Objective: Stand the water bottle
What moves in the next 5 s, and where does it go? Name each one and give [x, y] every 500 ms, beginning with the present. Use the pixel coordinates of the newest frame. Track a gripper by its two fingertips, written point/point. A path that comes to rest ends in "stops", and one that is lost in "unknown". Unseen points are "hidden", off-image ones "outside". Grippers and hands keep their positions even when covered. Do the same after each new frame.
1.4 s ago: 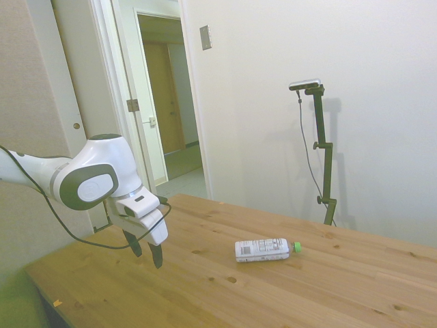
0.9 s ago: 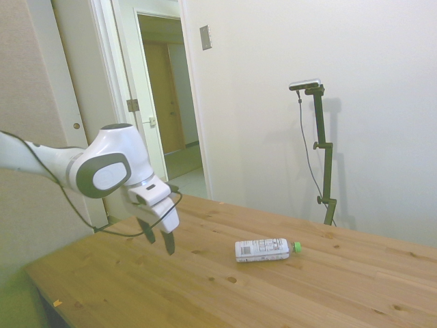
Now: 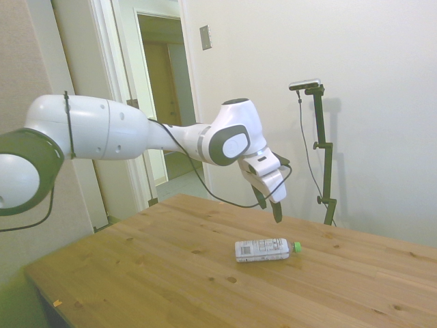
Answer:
white water bottle with green cap: [266, 250] [266, 250] [266, 250] [266, 250] [265, 250] [262, 235] [259, 219] [259, 217] [269, 215] [263, 222] [259, 226]
gripper: [274, 218]/[261, 206] [300, 242]/[287, 227] [301, 254]/[288, 239] [299, 258]/[286, 243] [298, 257]/[287, 245] [294, 249]/[290, 245] [281, 209]/[278, 205] [282, 191]/[278, 187] [285, 189]/[281, 185] [266, 203]/[263, 199] [267, 204]/[264, 200]

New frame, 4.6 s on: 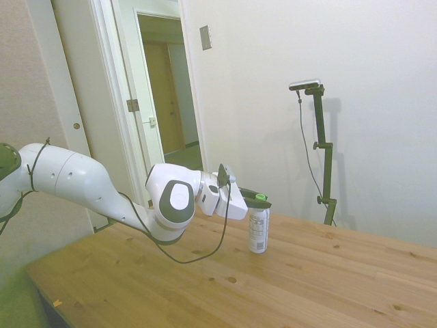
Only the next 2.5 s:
gripper: [267, 204]/[264, 200] [267, 204]/[264, 200] [268, 208]/[262, 199] [260, 195]/[250, 182] [240, 207]/[229, 195] [223, 225]/[208, 214]

